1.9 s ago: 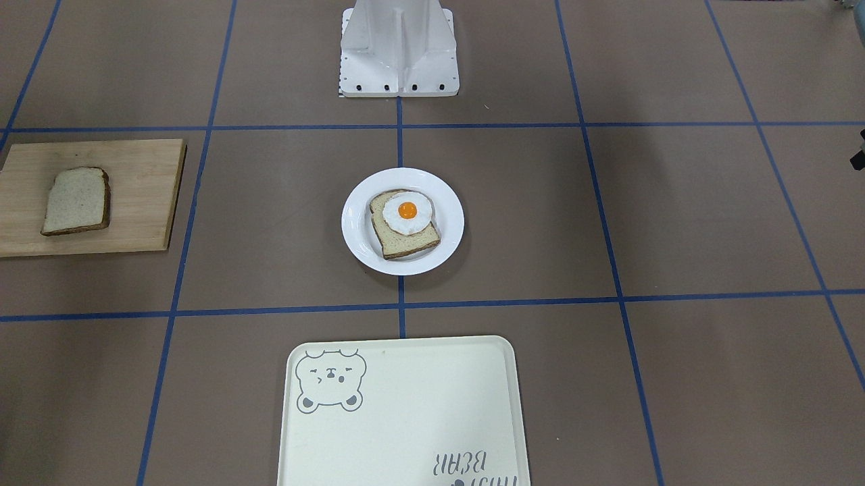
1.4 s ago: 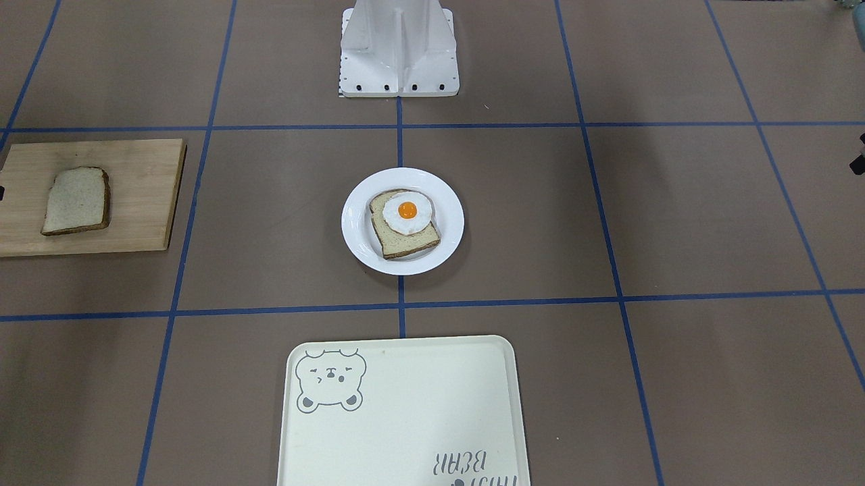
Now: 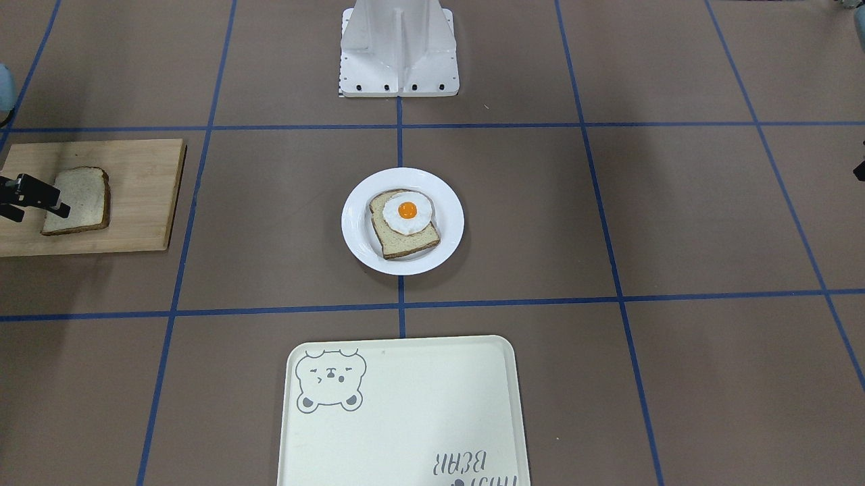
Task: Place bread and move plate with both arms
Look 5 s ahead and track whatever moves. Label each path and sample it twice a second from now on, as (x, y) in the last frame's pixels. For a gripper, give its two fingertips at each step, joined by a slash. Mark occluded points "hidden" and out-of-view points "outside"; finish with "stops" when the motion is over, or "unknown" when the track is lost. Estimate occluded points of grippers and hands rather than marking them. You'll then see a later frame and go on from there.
plain bread slice: (77, 200) (77, 200) (77, 200) (77, 201) (79, 201) (103, 205) (134, 212) (243, 207) (354, 202) (408, 203) (407, 208)
robot's right gripper: (66, 213)/(23, 217) (65, 212)/(24, 215) (67, 214)/(37, 216) (62, 214)/(45, 215) (56, 211)/(52, 212) (64, 203)/(62, 203) (101, 213)/(100, 213) (255, 198)/(254, 198) (369, 195)/(368, 195) (386, 209)/(384, 210) (384, 217)/(379, 219)

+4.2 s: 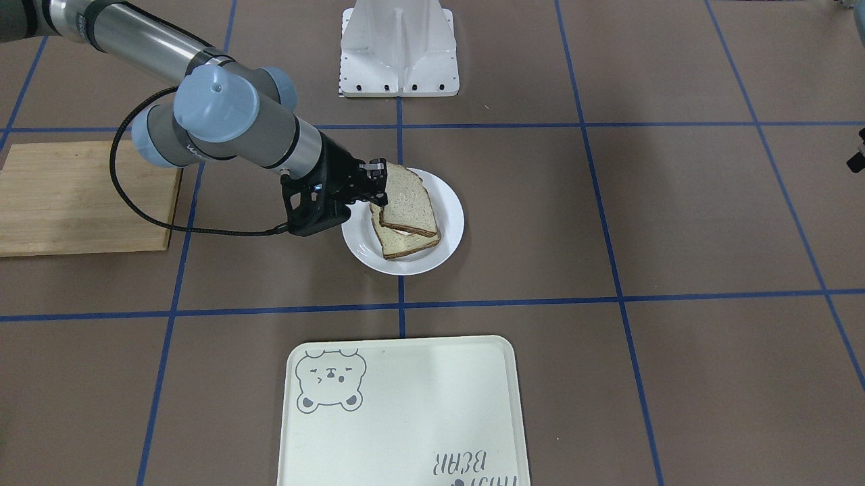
plain bread slice: (408, 200) (407, 206) (407, 209) (406, 209) (406, 209) (405, 209) (404, 210) (403, 211) (398, 211) (394, 212) (390, 210)
robot's left gripper: outside/(852, 170) outside/(852, 170) (846, 191)/(803, 185) (654, 215)/(620, 211) (485, 198)/(456, 193) (464, 198)/(441, 191) (458, 203)/(440, 193) (449, 205)/(434, 197) (441, 207)/(430, 200) (433, 205)/(425, 201) (428, 206)/(421, 202)
robot's right gripper: (384, 201)/(383, 202) (385, 214)/(384, 214) (379, 225)/(362, 233) (305, 264)/(260, 279) (232, 295)/(183, 309) (223, 301)/(173, 314) stops

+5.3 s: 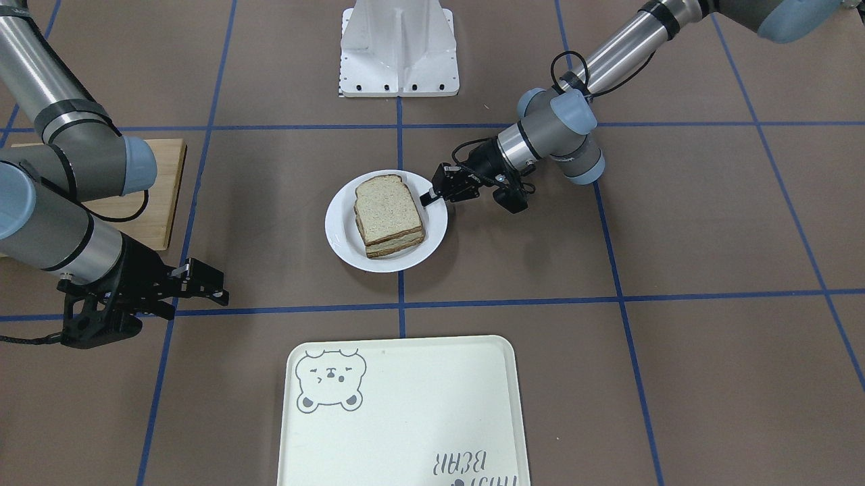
plain bread slice: (388, 209) (372, 214) (361, 264) (358, 330) (373, 371) (389, 411) (395, 430) stops
white round plate: (387, 221) (372, 228) (365, 277) (368, 341) (385, 373) (403, 406) (410, 421) stops
bread slice with fried egg: (389, 224) (375, 233) (369, 282) (371, 345) (386, 379) (400, 413) (406, 429) stops
robot's left gripper: (422, 204)/(421, 203) (408, 204)/(407, 203) (400, 234)/(399, 233) (399, 304)/(398, 304) (428, 358)/(428, 359) (411, 371)/(411, 372) (408, 363)/(406, 375) (427, 308)/(423, 324) (458, 290)/(448, 299) (529, 312)/(493, 308) (732, 358)/(675, 358)
robot's right gripper: (226, 301)/(176, 314) (223, 302)/(173, 316) (183, 311)/(131, 323) (130, 307)/(79, 316) (104, 293)/(54, 302) (95, 288)/(46, 295) (94, 287)/(45, 294) (92, 288)/(43, 295) (83, 296)/(31, 303) (46, 319)/outside (26, 331)/outside

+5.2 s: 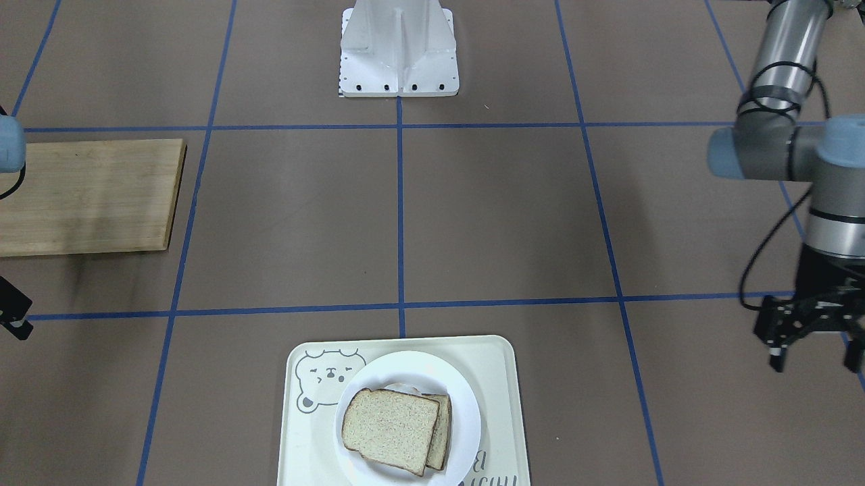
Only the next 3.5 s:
robot's left gripper: (844, 370)/(775, 369) outside outside/(844, 262) outside/(840, 247) outside/(833, 206) outside/(826, 167) stops
robot's right gripper: (25, 335)/outside outside outside outside outside outside stops

